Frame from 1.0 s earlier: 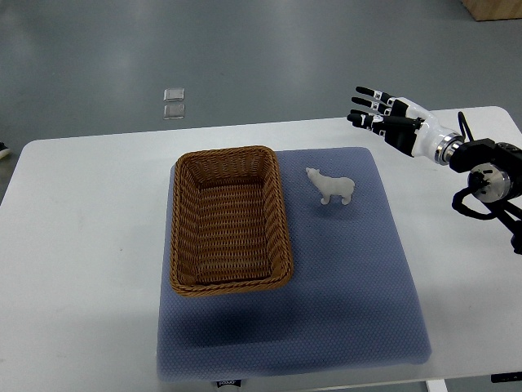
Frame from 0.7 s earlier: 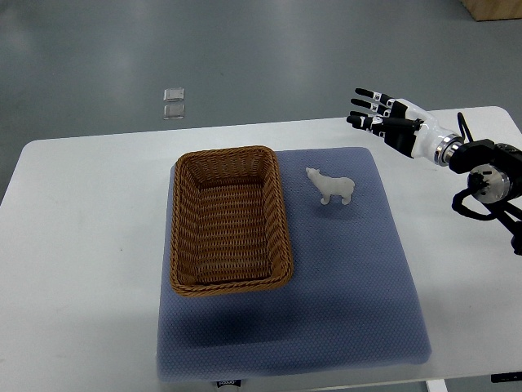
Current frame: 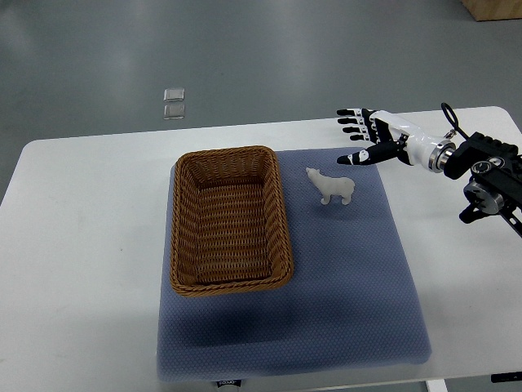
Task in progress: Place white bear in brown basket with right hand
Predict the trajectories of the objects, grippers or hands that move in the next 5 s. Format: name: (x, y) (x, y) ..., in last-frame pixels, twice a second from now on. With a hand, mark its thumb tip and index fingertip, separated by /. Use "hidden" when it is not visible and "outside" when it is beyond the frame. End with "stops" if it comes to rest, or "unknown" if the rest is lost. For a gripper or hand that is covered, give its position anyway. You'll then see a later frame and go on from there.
white toy bear: (331, 186) (331, 186) (331, 186) (331, 185) (321, 175) (295, 154) (260, 177) (225, 200) (224, 203) (229, 202) (229, 202)
black and white robot hand: (338, 160)/(338, 113) (340, 194)/(325, 144) (340, 199)/(322, 151) (335, 197)/(319, 162) (329, 183)/(317, 162) (305, 162)/(290, 139) (272, 181)/(254, 150) (239, 200)/(217, 162) (252, 182)/(240, 135) (284, 154)/(282, 106) (332, 134)/(323, 103)

